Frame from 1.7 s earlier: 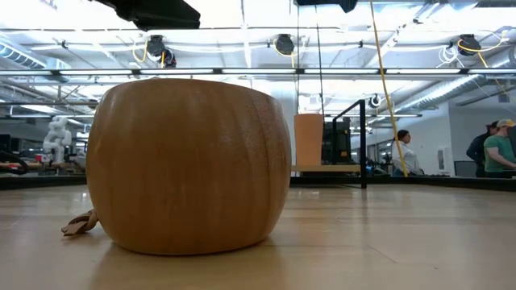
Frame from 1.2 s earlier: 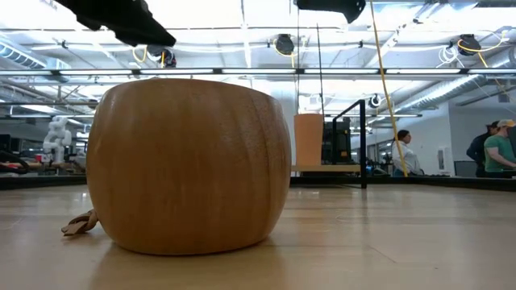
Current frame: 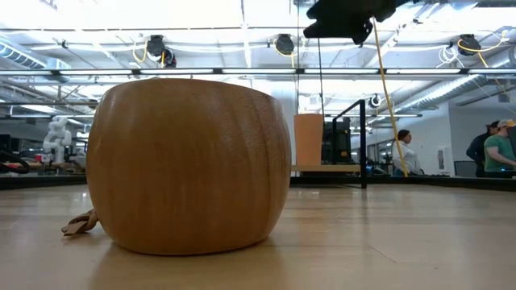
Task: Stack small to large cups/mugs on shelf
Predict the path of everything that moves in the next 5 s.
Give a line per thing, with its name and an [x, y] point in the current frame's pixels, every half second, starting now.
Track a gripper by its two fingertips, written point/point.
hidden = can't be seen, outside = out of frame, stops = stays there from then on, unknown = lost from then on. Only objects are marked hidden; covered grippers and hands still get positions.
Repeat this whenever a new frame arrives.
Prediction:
wooden cup with handle and leather cord: [189, 166] [189, 166] [189, 166] [189, 166] [201, 166] [214, 166] [216, 167] [222, 168] [220, 168] [219, 125] [217, 35]
robot's left gripper: outside [170, 42]/[132, 32] [164, 88]/[111, 78] [166, 136]/[105, 137] [170, 153]/[118, 160] [153, 155]/[133, 158] [152, 157]/[133, 159] [170, 155]/[140, 157] [168, 153]/[151, 154] [169, 128]/[152, 127] [174, 39]/[161, 29]
robot's right gripper: [308, 21]/[307, 35] [312, 22]/[309, 36] [313, 23]/[310, 37] [314, 25]/[311, 39] [314, 25]/[310, 39] [314, 25]/[310, 39] [314, 25]/[310, 39] [314, 25]/[310, 39] [314, 25]/[310, 39] [314, 24]/[311, 38] [324, 17]/[317, 32]

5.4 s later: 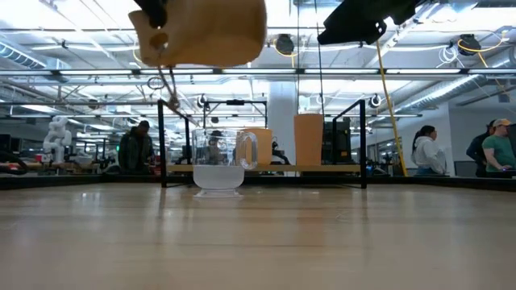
wooden cup with handle and leather cord: [202, 26] [213, 61] [213, 60] [212, 58] [210, 43] [208, 67] [211, 94] [212, 115] [211, 130] [210, 137] [209, 143]
robot's left gripper: [171, 32]/[163, 25] [188, 59]/[187, 56] [188, 77]/[190, 77] [193, 72]/[197, 71] [194, 43]/[198, 40] [194, 67]/[199, 67] [197, 92]/[203, 92] [195, 106]/[201, 107] [198, 121]/[204, 121] [196, 133]/[202, 134] [195, 135]/[201, 136]

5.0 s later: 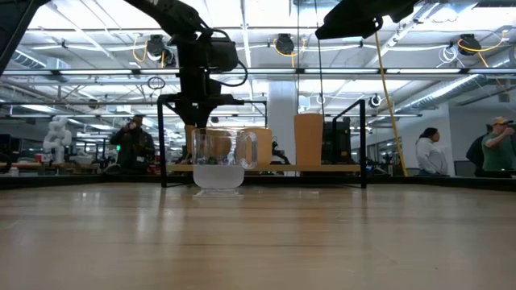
wooden cup with handle and leather cord: [209, 143] [206, 149] [205, 153] [204, 153] stops
robot's left gripper: [195, 135]/[201, 136] [191, 141]/[200, 142] [191, 141]/[199, 143] [191, 138]/[198, 140] [190, 136]/[197, 139] [197, 114]/[204, 115] [207, 63]/[212, 62] [194, 26]/[196, 23] [187, 30]/[188, 26] [178, 41]/[177, 36] [180, 46]/[180, 42]
robot's right gripper: [325, 27]/[319, 38] [325, 27]/[319, 38] [325, 27]/[319, 38] [325, 27]/[318, 37] [325, 26]/[318, 37] [324, 26]/[318, 37] [324, 26]/[319, 37] [323, 15]/[320, 32] outside/[330, 15] outside outside/[371, 9]

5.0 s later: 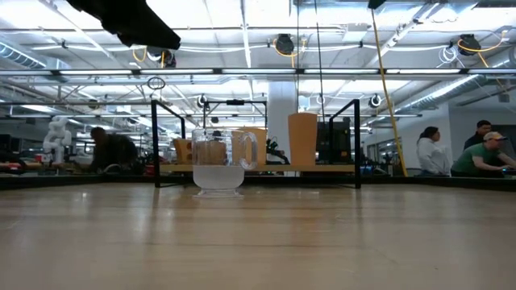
translucent blue tumbler: hidden hidden hidden hidden hidden hidden hidden hidden [502, 72] [452, 51] [384, 45]
robot's left gripper: [180, 46]/[180, 42] [181, 44]/[180, 39] [186, 34]/[184, 30] stops
robot's right gripper: outside/[371, 9] outside outside outside outside outside outside outside [498, 35]/[498, 35] [431, 12]/[431, 12] [376, 12]/[376, 12]

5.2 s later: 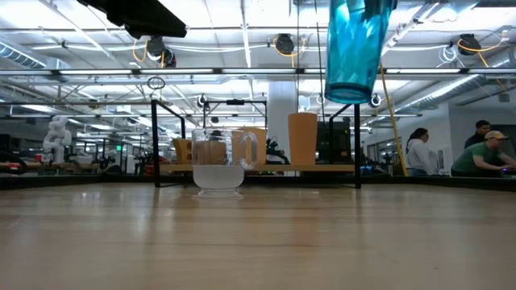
translucent blue tumbler: [356, 43] [314, 48] [304, 72] [308, 80] [313, 95] [316, 116] [316, 123] [314, 124] stops
robot's right gripper: [364, 20]/[364, 20] [331, 33]/[331, 33] [318, 54]/[318, 54] [322, 59]/[322, 59] [329, 72]/[330, 72] [329, 91]/[329, 91] [329, 97]/[330, 97] [323, 96]/[327, 97] [321, 96]/[328, 97] [321, 66]/[329, 69] [325, 14]/[331, 22]

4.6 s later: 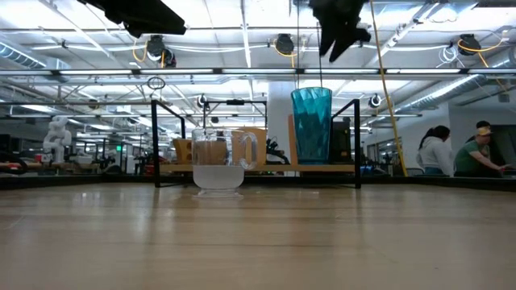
robot's left gripper: [186, 30]/[184, 25] [186, 30]/[184, 24] [186, 32]/[184, 26] [178, 46]/[175, 42] [151, 68]/[145, 64] [94, 26]/[80, 16] [44, 13]/[21, 2] outside outside outside outside
robot's right gripper: [322, 55]/[330, 59] [323, 5]/[329, 13] outside [290, 2]/[291, 18] [309, 53]/[307, 63] [317, 60]/[314, 69] stops

